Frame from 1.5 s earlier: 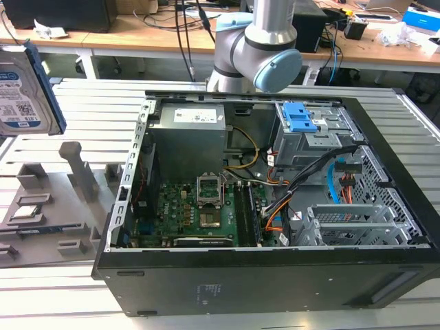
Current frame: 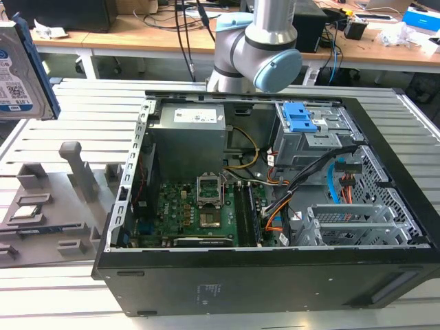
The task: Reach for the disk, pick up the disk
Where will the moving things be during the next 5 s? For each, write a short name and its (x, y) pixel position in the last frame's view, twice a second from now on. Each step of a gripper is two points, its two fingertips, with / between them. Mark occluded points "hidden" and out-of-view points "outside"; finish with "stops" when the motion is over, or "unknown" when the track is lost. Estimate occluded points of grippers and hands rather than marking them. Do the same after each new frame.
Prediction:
hard disk in blue caddy: (7, 73) (5, 68) (4, 62) (2, 57) (2, 56) (5, 56) (12, 56) (25, 56) (37, 56) (50, 56) (62, 57)
gripper: outside outside outside outside outside outside outside outside (10, 16)/(2, 24) (23, 17)/(16, 25) (35, 17)/(28, 25)

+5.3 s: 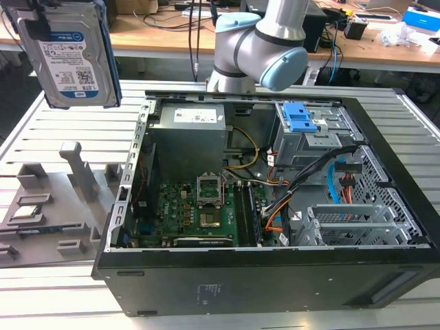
hard disk in blue caddy: (69, 57) (86, 57) (102, 57) (118, 58) (137, 58) (154, 58) (168, 58) (180, 58) (190, 58) (200, 58) (210, 58)
gripper: (44, 18)/(38, 25) (64, 18)/(58, 26) (82, 19)/(77, 27) (100, 20)/(96, 27) (122, 21)/(120, 28) (137, 21)/(136, 29) (150, 22)/(149, 29) (162, 22)/(161, 30) (173, 23)/(173, 30) (182, 23)/(183, 31) (195, 23)/(196, 30)

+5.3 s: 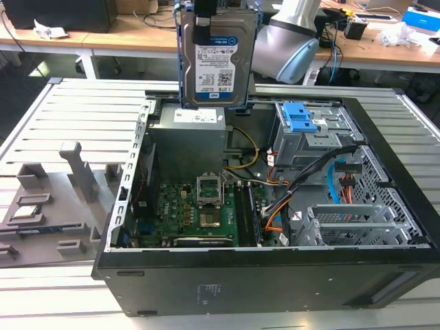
hard disk in blue caddy: (216, 58) (224, 58) (233, 58) (239, 58) (245, 58) (250, 59) (251, 61) (252, 65) (254, 70) (255, 74) (256, 78)
gripper: (202, 23)/(203, 30) (212, 23)/(214, 30) (220, 23)/(222, 30) (228, 23)/(231, 30) (236, 23)/(239, 31) (236, 23)/(240, 31) (237, 25)/(240, 32) (238, 29)/(241, 37) (239, 33)/(242, 41) (240, 37)/(244, 46) (241, 40)/(245, 49)

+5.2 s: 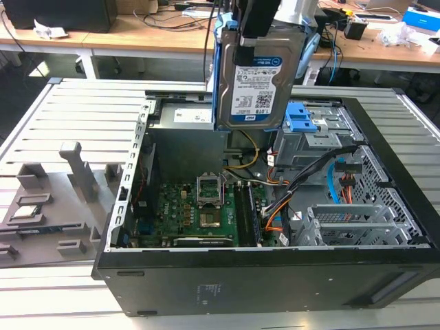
hard disk in blue caddy: (256, 79) (258, 84) (259, 89) (261, 93) (262, 97) (264, 102) (265, 107) (267, 112) (268, 116) (270, 121) (271, 126)
gripper: (241, 41)/(245, 51) (242, 45)/(246, 55) (243, 49)/(247, 59) (244, 53)/(248, 64) (245, 57)/(249, 68) (246, 62)/(251, 74) (247, 66)/(252, 79) (248, 70)/(253, 84) (250, 76)/(255, 90) (251, 80)/(256, 95) (252, 85)/(258, 100)

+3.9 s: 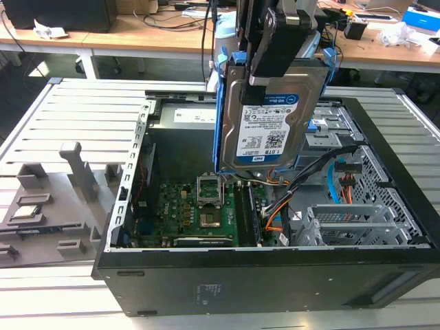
hard disk in blue caddy: (268, 115) (270, 120) (271, 125) (273, 130) (274, 134) (276, 140) (277, 145) (279, 150) (281, 154) (282, 158) (283, 162)
gripper: (249, 75)/(255, 88) (251, 80)/(256, 94) (252, 84)/(257, 99) (253, 88)/(259, 104) (254, 93)/(260, 109) (255, 97)/(261, 114) (257, 103)/(263, 121) (257, 106)/(264, 125) (258, 110)/(265, 129) (259, 113)/(266, 133) (260, 116)/(267, 137)

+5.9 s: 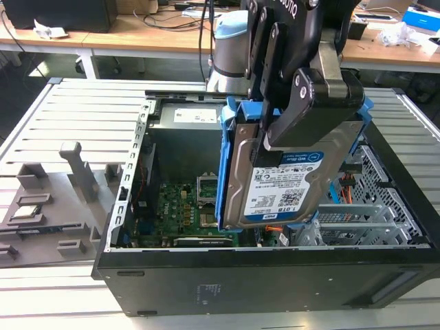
hard disk in blue caddy: (285, 168) (287, 172) (288, 176) (290, 180) (291, 182) (294, 180) (297, 176) (311, 174) (326, 172) (344, 170) (355, 168)
gripper: (262, 124)/(269, 145) (263, 128)/(270, 150) (264, 131)/(272, 154) (264, 134)/(273, 158) (265, 136)/(273, 160) (269, 135)/(277, 159) (272, 132)/(278, 155) (289, 133)/(296, 156) (309, 130)/(317, 152) (328, 130)/(337, 151) (349, 128)/(360, 148)

